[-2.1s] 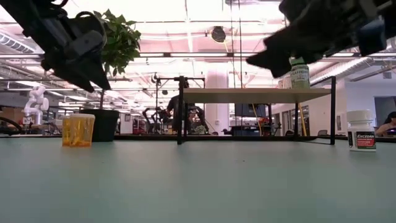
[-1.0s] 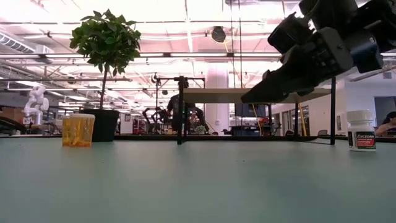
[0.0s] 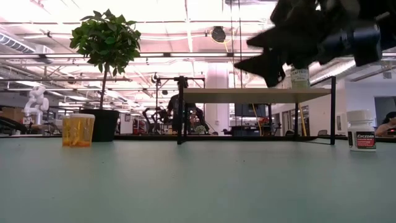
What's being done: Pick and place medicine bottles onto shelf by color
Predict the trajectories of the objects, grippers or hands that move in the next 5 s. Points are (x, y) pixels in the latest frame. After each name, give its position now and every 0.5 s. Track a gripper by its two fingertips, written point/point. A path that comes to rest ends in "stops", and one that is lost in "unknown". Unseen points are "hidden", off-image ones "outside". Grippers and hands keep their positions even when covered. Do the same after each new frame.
white bottle with purple label: hidden (133, 51) (166, 67) (211, 85) (209, 68) (212, 64) (243, 63) (243, 46) (242, 40) (240, 33) (239, 37)
robot's left gripper: outside (59, 20)/outside (174, 58)/(177, 39) (204, 62)/(207, 47) (222, 48)/(227, 31) (222, 44)/(228, 26) (217, 53)/(232, 34) (226, 75)/(237, 58) (234, 74)/(243, 61) (237, 70)/(246, 55) (233, 69)/(241, 63)
robot's right gripper: (245, 42)/(234, 65) (225, 34)/(217, 60) (236, 42)/(223, 69) (237, 69)/(226, 89) (216, 67)/(207, 91) (209, 50)/(202, 73) (241, 48)/(231, 68) (243, 31)/(231, 53) (240, 21)/(227, 46) (237, 13)/(225, 38) (242, 8)/(230, 35)

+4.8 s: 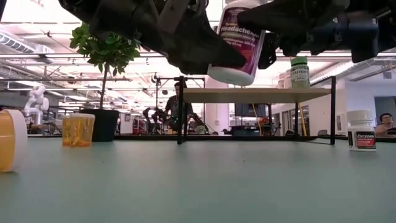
white bottle with purple label: (239, 35) (238, 40) (238, 41) (239, 36) (249, 42) (262, 65) (264, 74) stops
robot's left gripper: (237, 70)/(244, 61) (232, 70)/(240, 68) (233, 75)/(240, 72) (228, 80)/(237, 76) (215, 98)/(228, 97) (215, 105)/(228, 105) (215, 106)/(227, 106) (215, 105)/(227, 106) (229, 94)/(237, 91) (235, 85)/(240, 81) (241, 73)/(248, 67)
robot's right gripper: (237, 19)/(225, 44) outside/(240, 16) (238, 5)/(233, 26) (236, 17)/(233, 30) (239, 17)/(243, 19) (255, 52)/(260, 55) (255, 64)/(261, 67) (255, 61)/(262, 65) (264, 23)/(267, 31) (290, 1)/(280, 21) (381, 83)/(362, 92)

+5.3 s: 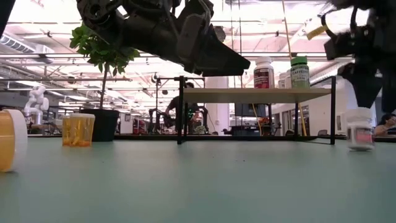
small white Excedrin bottle: (360, 129) (360, 133) (359, 137) (334, 126) (269, 111) (237, 99) (235, 101) (242, 85) (250, 64) (257, 48) (254, 58)
robot's left gripper: (242, 72)/(249, 65) (241, 73)/(248, 67) (241, 74)/(248, 67) (242, 72)/(250, 61) (238, 87)/(246, 62) (226, 105)/(237, 86) (229, 97)/(234, 90) (238, 81)/(242, 74) (249, 51)/(252, 45) (249, 50)/(252, 42) (242, 66)/(250, 55)
robot's right gripper: (390, 111)/(368, 113) (376, 118)/(356, 117) (372, 141)/(347, 138) (334, 123)/(321, 123) (259, 112)/(253, 107) (234, 99)/(231, 92) (227, 82)/(228, 80) (274, 59)/(271, 74) (281, 31)/(270, 52) (266, 36)/(260, 51) (260, 44)/(257, 53)

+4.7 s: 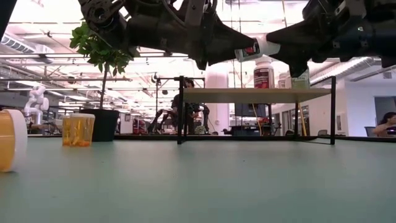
small white Excedrin bottle: (257, 48) (252, 64) (264, 38) (267, 64) (269, 79) stops
robot's left gripper: (248, 51)/(252, 44) (234, 82)/(245, 73) (230, 91)/(241, 82) (231, 90)/(242, 80) (231, 91)/(241, 82) (231, 91)/(241, 83) (231, 91)/(240, 84) (230, 93)/(239, 86) (239, 80)/(244, 75) (233, 75)/(243, 57) (259, 28)/outside
robot's right gripper: (265, 39)/(261, 49) (256, 53)/(254, 59) (265, 33)/(266, 36) (271, 67)/(272, 68) (267, 77)/(269, 78) (269, 78)/(270, 78) (266, 77)/(268, 78) (266, 57)/(267, 59) (263, 21)/(259, 29) (316, 34)/(301, 49) outside

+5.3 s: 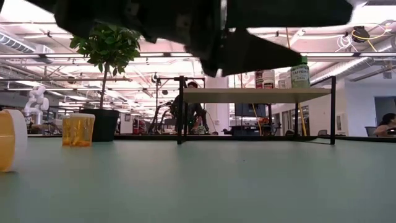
white and blue melatonin bottle: hidden hidden hidden hidden (335, 76) (317, 86) (295, 98) (289, 86) (285, 70) (285, 69) (285, 54)
robot's left gripper: (300, 54)/(351, 8) (306, 54)/(360, 9) (303, 61)/(355, 19) (322, 57)/outside (314, 78)/(351, 7) (291, 111)/(315, 75) (288, 116)/(297, 104) (279, 85)/(286, 80) (278, 78)/(286, 75) (275, 82)/(283, 78) (263, 97)/(283, 88)
robot's right gripper: outside outside outside outside (367, 91)/(331, 85) (324, 102)/(300, 89) (307, 98)/(283, 84) (312, 13)/(285, 36) (303, 31)/(280, 51) (288, 60)/(279, 67) (285, 33)/(278, 38)

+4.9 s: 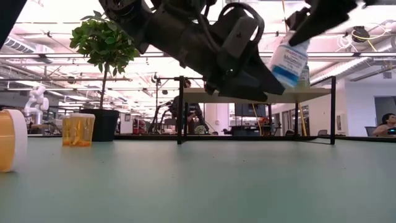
white and blue melatonin bottle: (289, 59) (274, 38) (275, 69) (276, 72) stops
robot's left gripper: (265, 95)/(281, 88) (261, 99)/(283, 89) (257, 107)/(276, 101) (256, 108)/(275, 102) (255, 110)/(274, 105) (249, 115)/(266, 113) (202, 67)/(220, 64) (139, 85)/(153, 84) (111, 87)/(122, 60) (26, 113)/(40, 84) outside
robot's right gripper: (289, 44)/(281, 49) (269, 31)/(266, 34) (271, 63)/(267, 64) (271, 64)/(268, 66) (272, 66)/(268, 69) (270, 64)/(266, 66) (269, 33)/(264, 39) (248, 1)/(236, 17) (254, 23)/(237, 39) (271, 35)/(245, 50) (282, 8)/(252, 27)

